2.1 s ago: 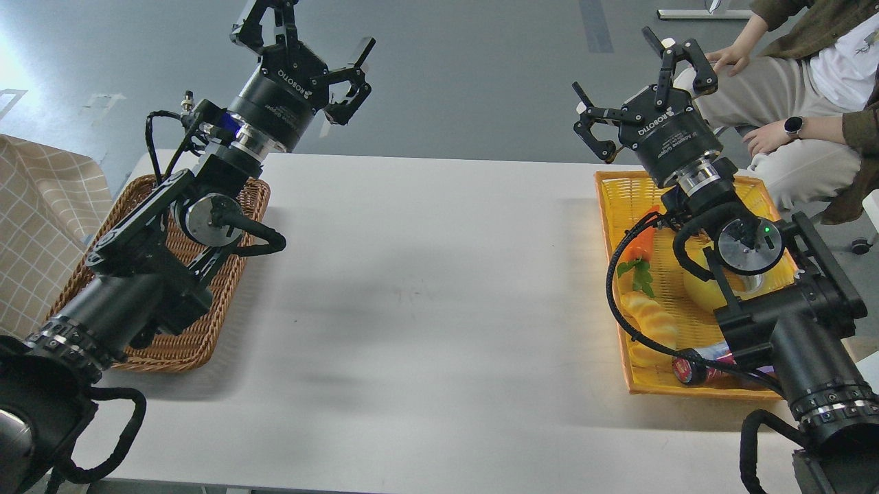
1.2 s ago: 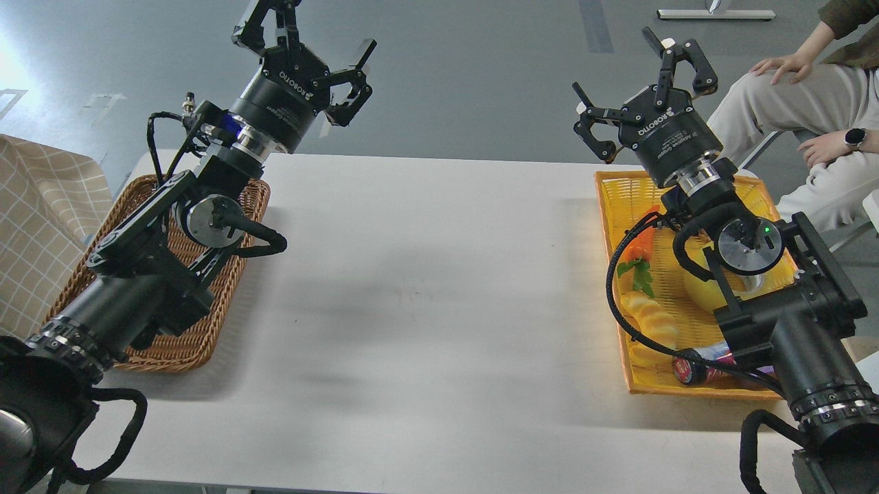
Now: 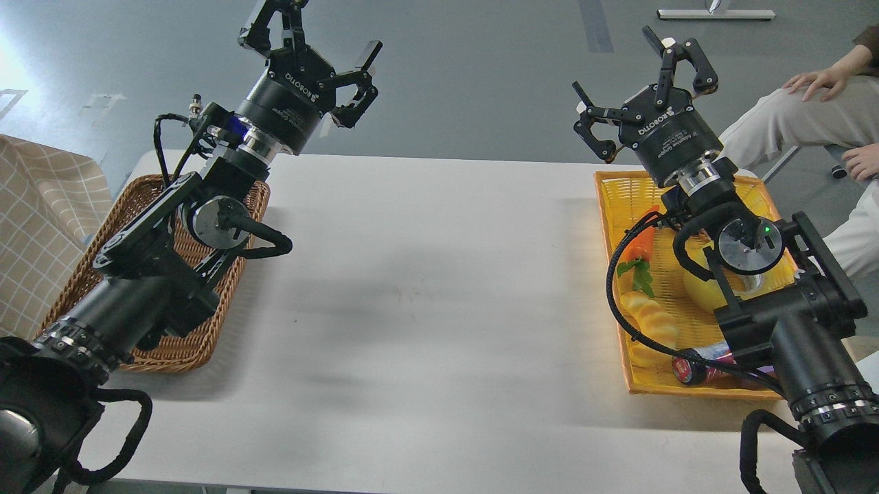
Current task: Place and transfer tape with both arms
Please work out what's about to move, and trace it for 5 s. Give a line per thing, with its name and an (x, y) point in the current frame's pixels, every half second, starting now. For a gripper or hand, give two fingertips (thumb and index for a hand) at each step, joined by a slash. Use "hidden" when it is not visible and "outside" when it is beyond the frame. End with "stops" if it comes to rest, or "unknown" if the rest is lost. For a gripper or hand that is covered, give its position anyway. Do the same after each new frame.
human hand on the left: (825, 99)/(802, 96) (836, 122)/(815, 117) (843, 133)/(821, 127) (854, 167)/(836, 161) (865, 182)/(850, 174) outside outside (870, 181)/(853, 182) stops
human hand on the right: (842, 155)/(847, 169) (859, 187)/(866, 196) (848, 179)/(858, 191) (845, 167)/(857, 181) outside outside outside outside outside outside outside
robot's right gripper: (647, 31)/(581, 80) (647, 31)/(581, 80) (649, 30)/(583, 79) (679, 22)/(613, 75) (681, 39)/(640, 104) (656, 91)/(665, 142) (716, 147)/(749, 182) (751, 201)/(808, 213) (744, 254)/(804, 254) (729, 271)/(782, 271) (730, 278)/(775, 279)

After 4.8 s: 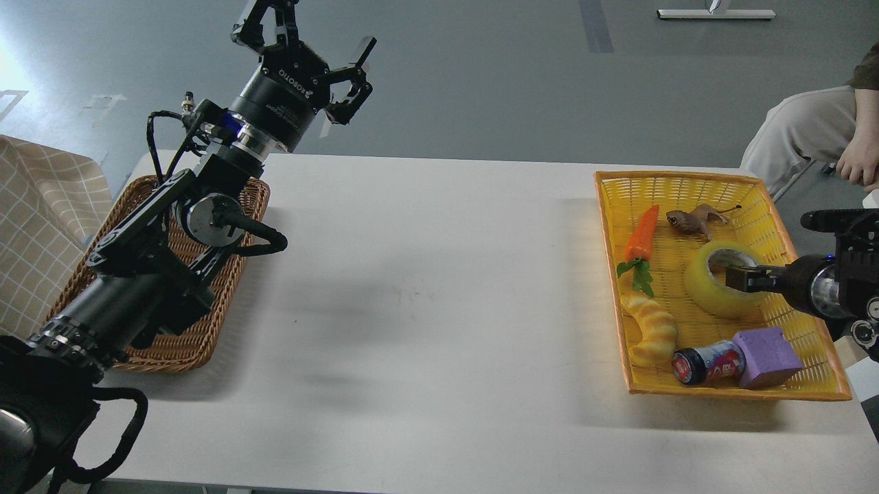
yellow tape roll: (725, 279) (725, 279) (718, 261) (702, 198) (649, 135) (540, 176) (471, 231) (464, 251) (462, 264) (464, 274) (466, 279)
robot's right gripper: (732, 274)/(780, 275) (729, 281)/(758, 282) (749, 276)/(749, 276) (738, 188)/(738, 188) (682, 133)/(682, 133) (565, 169)/(565, 169) (490, 224)/(490, 224) (479, 246)/(479, 246) (485, 252)/(485, 252) (483, 266)/(490, 263) (468, 279)/(511, 262)

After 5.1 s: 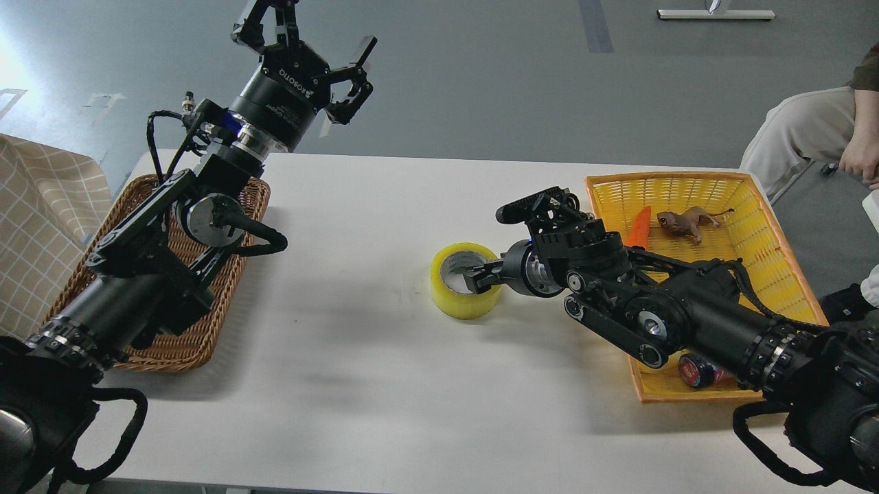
robot's left gripper: outside/(366, 33) outside/(363, 34) outside/(362, 36) outside/(345, 28) outside/(345, 16) outside/(344, 24) (377, 22)/(386, 76) (477, 151)/(442, 154) (463, 182)/(417, 166) (482, 232)/(439, 202) (469, 260)/(430, 230)
robot's right gripper: (466, 279)/(510, 261) (446, 265)/(491, 244) (495, 179)/(545, 173) (594, 36)/(604, 90) outside/(653, 23) (671, 37)/(606, 98) (717, 56)/(651, 114) (770, 54)/(696, 109) (771, 79)/(699, 131) (769, 90)/(699, 140) (768, 95)/(699, 145)

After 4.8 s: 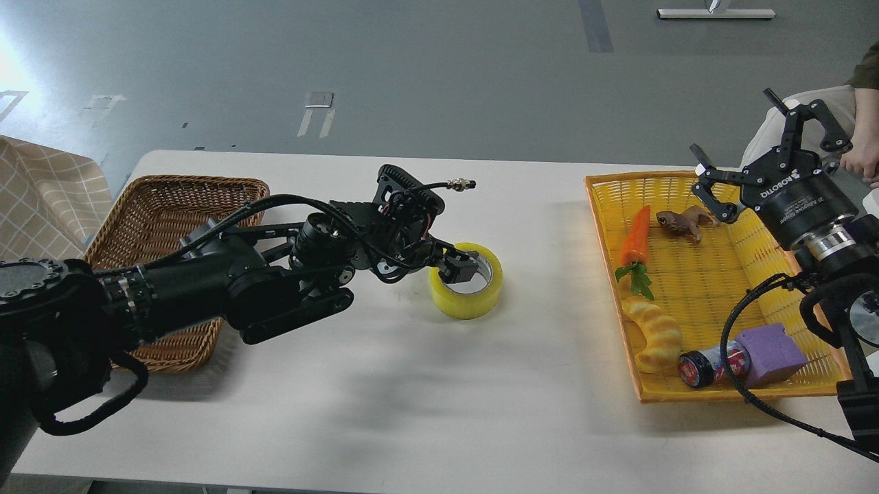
yellow tape roll: (467, 280) (467, 280) (467, 280) (474, 287) (486, 236) (409, 167) (291, 167) (188, 204) (160, 241) (162, 262) (160, 268)
robot's left gripper: (480, 253)/(438, 222) (470, 262)/(438, 237) (468, 266)/(445, 248) (459, 260)/(459, 260) (473, 219)/(473, 219) (399, 129)/(399, 129) (254, 123)/(254, 123) (154, 181)/(154, 181) (122, 223)/(122, 223) (134, 243)/(134, 243) (134, 251)/(134, 251)
robot's right gripper: (769, 92)/(699, 142) (768, 99)/(700, 148) (768, 100)/(700, 148) (768, 100)/(699, 149) (772, 100)/(703, 148) (775, 99)/(706, 147) (773, 104)/(704, 151) (765, 104)/(696, 151) stops

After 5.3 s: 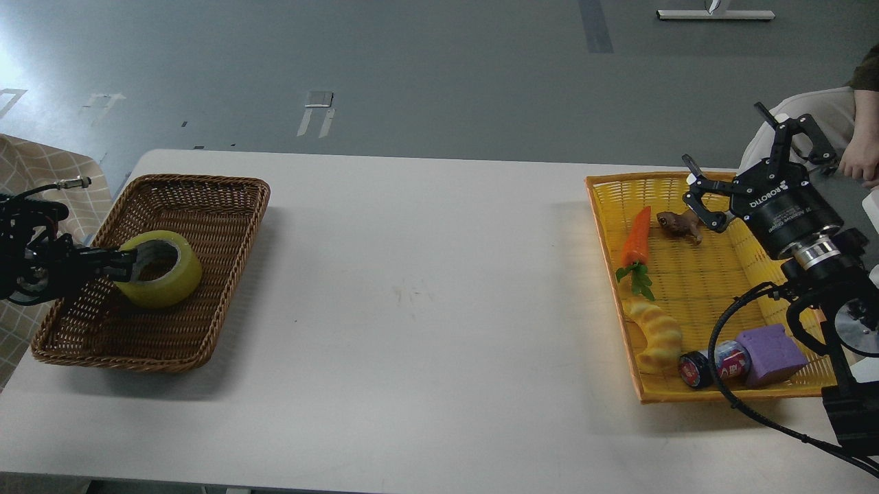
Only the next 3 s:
robot's left gripper: (133, 253)/(126, 252) (151, 254)/(107, 247) (197, 166)/(156, 173) outside/(244, 52) outside outside outside
robot's right gripper: (760, 106)/(692, 153) (759, 107)/(691, 154) (761, 97)/(692, 144) (766, 46)/(691, 98) outside/(656, 47) outside/(600, 29) outside/(569, 49)

